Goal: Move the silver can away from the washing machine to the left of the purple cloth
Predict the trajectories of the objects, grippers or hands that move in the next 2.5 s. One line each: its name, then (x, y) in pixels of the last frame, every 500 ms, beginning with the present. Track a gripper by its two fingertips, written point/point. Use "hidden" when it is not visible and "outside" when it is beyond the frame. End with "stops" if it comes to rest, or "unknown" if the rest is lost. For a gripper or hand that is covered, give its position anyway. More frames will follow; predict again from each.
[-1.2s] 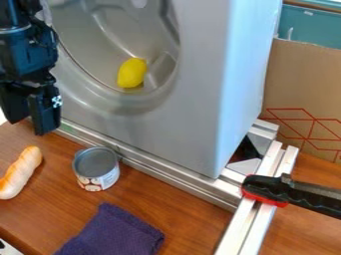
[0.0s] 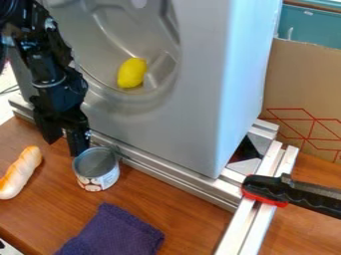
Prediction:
silver can: (96, 169) (96, 169) (96, 169) (70, 194) (54, 211) (49, 216)
black robot gripper: (51, 143)/(77, 155) (61, 156)/(86, 166) (65, 163)/(92, 172) (29, 188)/(61, 201) (7, 204)/(34, 219) (0, 184)/(27, 200)

